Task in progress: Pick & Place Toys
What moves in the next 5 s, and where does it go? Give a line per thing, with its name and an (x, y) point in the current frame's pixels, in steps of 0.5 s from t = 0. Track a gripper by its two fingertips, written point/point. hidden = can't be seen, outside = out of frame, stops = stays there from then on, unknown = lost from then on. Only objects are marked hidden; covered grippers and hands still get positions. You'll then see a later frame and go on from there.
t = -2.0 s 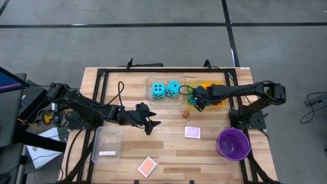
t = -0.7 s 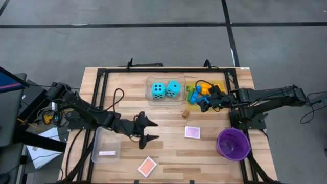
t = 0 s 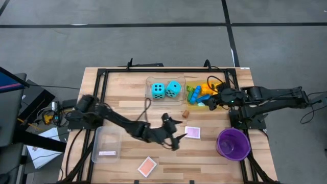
small wooden block: (186, 114) (186, 114) (186, 114) (186, 114) (186, 114) (186, 114) (189, 115) (192, 116) (192, 115) (189, 111) (187, 108)
robot's left gripper: (182, 123)/(186, 134) (184, 113)/(191, 122) (185, 111)/(192, 118) (185, 112)/(191, 118) (184, 110)/(190, 116) (183, 111)/(189, 118) (184, 114)/(187, 117) (189, 122)/(191, 125) (193, 112)/(195, 116) (189, 105)/(191, 109) (187, 105)/(189, 110)
robot's right gripper: (202, 101)/(210, 97) (207, 99)/(213, 94) (208, 99)/(214, 95) (208, 99)/(214, 95) (208, 100)/(215, 95) (208, 100)/(215, 95) (208, 100)/(215, 95) (208, 101)/(215, 97) (200, 103)/(202, 101) (185, 107)/(187, 105) (185, 106)/(187, 105)

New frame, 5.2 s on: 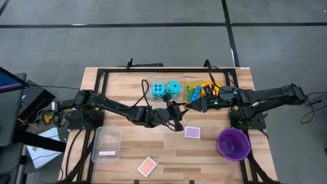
small wooden block: (186, 106) (186, 105) (186, 103) (190, 101) (197, 97) (200, 90) hidden hidden hidden hidden hidden
robot's left gripper: (186, 103)/(188, 107) (185, 101)/(187, 105) (185, 100)/(187, 105) (178, 101)/(182, 110) (162, 102)/(166, 108) (162, 103)/(165, 107) (162, 105)/(165, 109) (162, 105)/(165, 109) (162, 105)/(165, 109) (162, 105)/(165, 109) (164, 110)/(166, 114)
robot's right gripper: (185, 107)/(187, 105) (185, 107)/(187, 105) (186, 105)/(187, 105) (188, 100)/(189, 99) (201, 100)/(204, 100) (198, 91)/(202, 91) (192, 89)/(195, 89) (191, 88)/(195, 88) (191, 88)/(195, 88) (189, 85)/(194, 84) (191, 81)/(195, 80)

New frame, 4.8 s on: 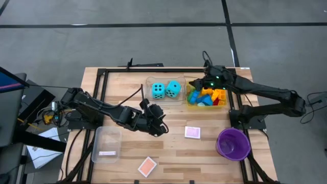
robot's left gripper: (163, 110)/(166, 114) (164, 111)/(167, 115) (163, 110)/(168, 120) (161, 109)/(166, 121) (159, 110)/(163, 122) (159, 109)/(164, 121) (159, 109)/(164, 121) (164, 108)/(169, 120) stops
robot's right gripper: (188, 83)/(193, 81) (194, 81)/(198, 79) (195, 91)/(195, 88) (206, 94)/(197, 88) (197, 122)/(198, 114) (193, 135)/(199, 125) (193, 139)/(198, 127) (192, 139)/(195, 127) (193, 138)/(196, 126) (190, 135)/(195, 124) (195, 142)/(200, 130)

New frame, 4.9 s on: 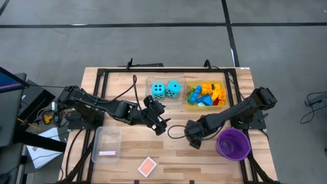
purple card deck: hidden hidden hidden hidden (188, 133) (181, 131) (170, 128) (167, 126) (165, 126) (166, 127) (167, 129)
robot's left gripper: (166, 107)/(171, 118) (166, 107)/(171, 119) (166, 107)/(171, 119) (166, 107)/(171, 119) (166, 111)/(170, 123) (166, 116)/(168, 128) (167, 122)/(167, 133) (167, 120)/(167, 131) (166, 120)/(167, 128) (167, 122)/(167, 129) (164, 126)/(164, 132)
robot's right gripper: (193, 140)/(199, 129) (200, 143)/(206, 131) (200, 142)/(205, 132) (201, 140)/(204, 135) (196, 141)/(196, 139) (186, 135)/(186, 133) (173, 130)/(174, 128) (171, 127)/(171, 124) (171, 128)/(171, 126) (172, 130)/(172, 127) (172, 131)/(172, 129)

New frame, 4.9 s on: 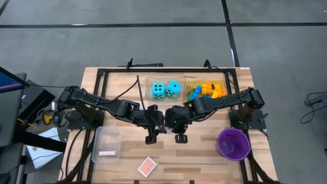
purple card deck: (167, 129) (166, 129) (165, 130) (159, 131) (153, 131) (149, 131) stops
robot's left gripper: (164, 125)/(164, 132) (164, 128)/(164, 132) (163, 130)/(163, 132) (153, 128)/(153, 131) (151, 131)/(151, 133) (146, 130)/(147, 132) (143, 132)/(143, 135) (142, 133)/(142, 138) (136, 132)/(136, 139) (148, 121)/(148, 130) (149, 126)/(149, 133)
robot's right gripper: (172, 131)/(171, 128) (172, 130)/(171, 128) (172, 132)/(171, 128) (172, 134)/(172, 124) (175, 136)/(175, 125) (177, 126)/(179, 115) (176, 128)/(178, 117) (175, 128)/(177, 117) (176, 131)/(178, 120) (179, 133)/(181, 121) (181, 133)/(182, 122)

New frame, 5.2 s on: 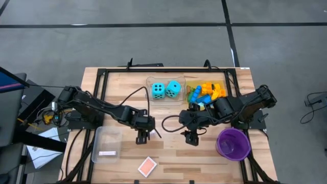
purple card deck: (148, 132) hidden hidden hidden hidden hidden (108, 138) (107, 140) (108, 143) (110, 145) (110, 146)
robot's left gripper: (149, 127)/(149, 133) (149, 128)/(149, 135) (147, 130)/(147, 137) (147, 132)/(147, 134) (135, 134)/(135, 136) (112, 136)/(112, 138) (105, 140)/(105, 143) (107, 141)/(107, 143) (107, 142)/(106, 144) (107, 144)/(107, 146) (107, 144)/(107, 147)

